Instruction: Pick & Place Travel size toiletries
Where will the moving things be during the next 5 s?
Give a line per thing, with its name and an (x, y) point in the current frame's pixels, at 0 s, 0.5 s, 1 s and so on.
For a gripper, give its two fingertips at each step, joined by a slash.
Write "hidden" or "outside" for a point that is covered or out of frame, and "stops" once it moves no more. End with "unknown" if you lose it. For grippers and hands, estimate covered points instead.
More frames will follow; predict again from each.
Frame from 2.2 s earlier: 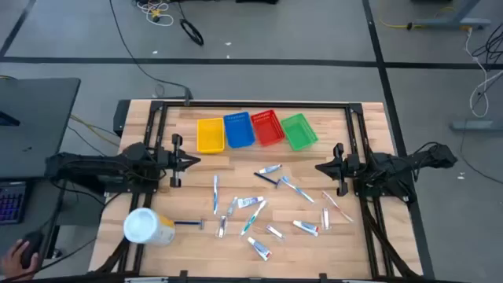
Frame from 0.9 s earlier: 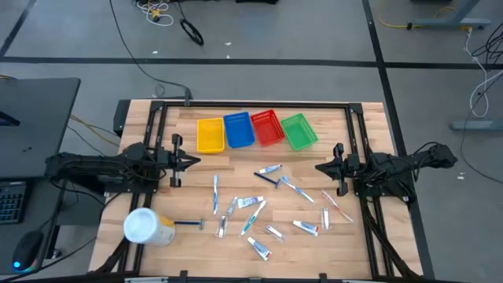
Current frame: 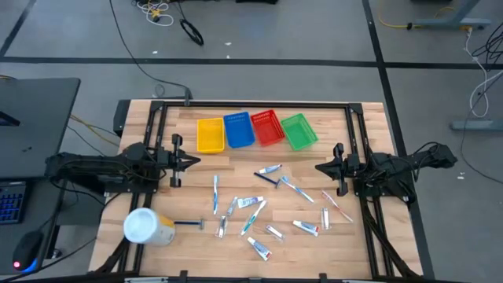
robot's left gripper: (201, 159)/(201, 160) (201, 159)/(201, 160) (201, 162)/(200, 163) (204, 161)/(203, 163) (208, 156)/(208, 160) (213, 152)/(213, 157) (220, 157)/(220, 163) (219, 166)/(219, 173) (227, 184)/(228, 190) (231, 196)/(233, 203) (231, 201)/(234, 207)
robot's right gripper: (316, 167)/(316, 167) (316, 167)/(316, 167) (316, 167)/(316, 167) (323, 159)/(323, 159) (326, 142)/(326, 142) (325, 140)/(326, 138) (311, 148)/(314, 140) (296, 158)/(298, 149) (293, 155)/(296, 145) stops

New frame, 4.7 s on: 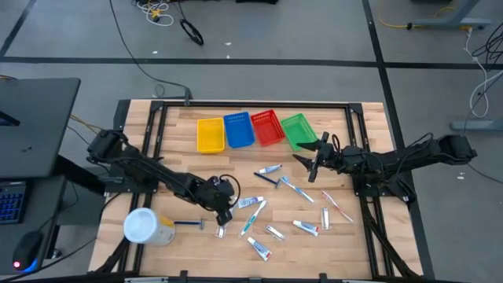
silver nail clipper: (232, 207) (232, 207) (232, 206) (231, 204) (229, 197) (224, 177) (219, 154) (212, 136) stops
robot's left gripper: (231, 201)/(233, 207) (232, 201)/(235, 207) (232, 203)/(235, 209) (229, 201)/(231, 207) (230, 198)/(232, 200) (226, 175)/(227, 178) (216, 151)/(217, 153) (209, 134)/(211, 136) stops

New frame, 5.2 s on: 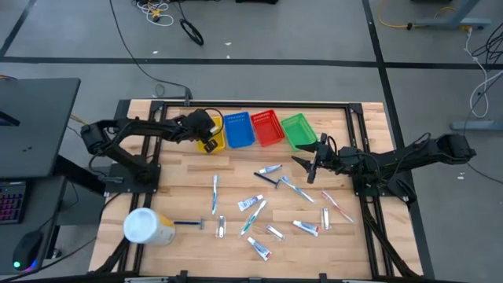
white and light blue toothbrush: (215, 194) (215, 194) (215, 194) (215, 194) (215, 194) (215, 194) (215, 194) (214, 194) (213, 194) (206, 189) (218, 182)
robot's left gripper: (211, 132)/(212, 134) (211, 132)/(213, 135) (210, 132)/(212, 136) (212, 127)/(216, 132) (216, 136)/(220, 140) (222, 168)/(225, 173) (213, 180)/(218, 184) (212, 181)/(216, 186) (212, 183)/(217, 187) (214, 183)/(215, 185) (226, 177)/(227, 178)
robot's right gripper: (292, 157)/(295, 146) (292, 157)/(295, 146) (292, 157)/(295, 146) (292, 157)/(295, 146) (292, 157)/(295, 147) (292, 157)/(295, 147) (292, 157)/(295, 147) (291, 166)/(293, 155) (286, 167)/(289, 157) (281, 169)/(284, 159) (281, 169)/(284, 159)

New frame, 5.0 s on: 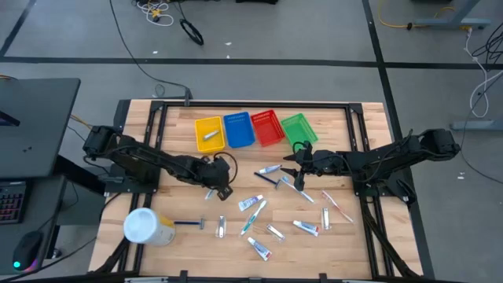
white and light blue toothbrush: (218, 182) (235, 154) (239, 127) (240, 118) (240, 120) (239, 124) (239, 125) (240, 127) stops
robot's left gripper: (226, 177)/(227, 178) (242, 148)/(243, 148) (246, 115)/(247, 116) (245, 110)/(246, 110) (243, 113)/(244, 113) (241, 119)/(241, 119) (243, 121)/(244, 121) (244, 123)/(245, 123) (244, 123)/(247, 126) (246, 120)/(250, 125) (241, 118)/(245, 124)

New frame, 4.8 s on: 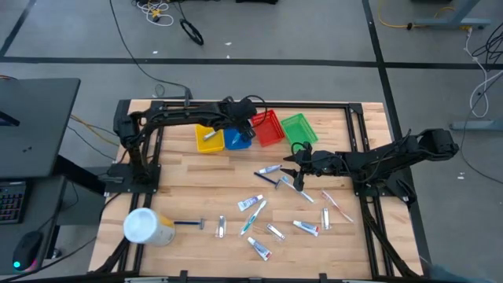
robot's left gripper: (242, 116)/(246, 122) (244, 125)/(246, 131) (238, 135)/(240, 142) (234, 167)/(234, 174) (237, 176)/(238, 183) (235, 175)/(236, 182) (235, 172)/(236, 179) (235, 170)/(236, 177) (235, 166)/(237, 173) stops

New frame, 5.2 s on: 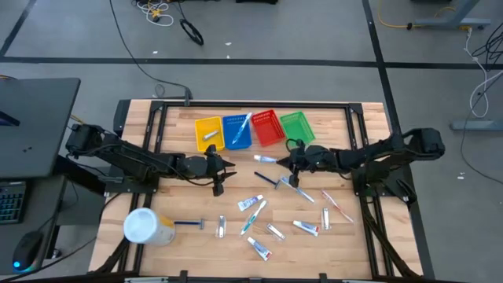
small toothpaste tube: (266, 159) (269, 128) stops
dark blue razor: (267, 179) (267, 179) (267, 179) (267, 179) (267, 179) (267, 179) (267, 179) (269, 180) (269, 180) (276, 164) hidden
robot's left gripper: (235, 166)/(237, 172) (235, 165)/(237, 172) (235, 165)/(237, 172) (235, 165)/(237, 172) (235, 165)/(237, 172) (235, 165)/(237, 172) (235, 164)/(237, 171) (233, 156)/(235, 163) (221, 160)/(223, 167) stops
robot's right gripper: (277, 161)/(277, 161) (277, 133)/(277, 133) (276, 132)/(276, 132) (273, 133)/(275, 131) (268, 136)/(272, 130) (266, 174)/(268, 167) (268, 185)/(270, 178) (267, 184)/(270, 177) (268, 180)/(269, 178) (269, 160)/(269, 159) (294, 127)/(295, 127)

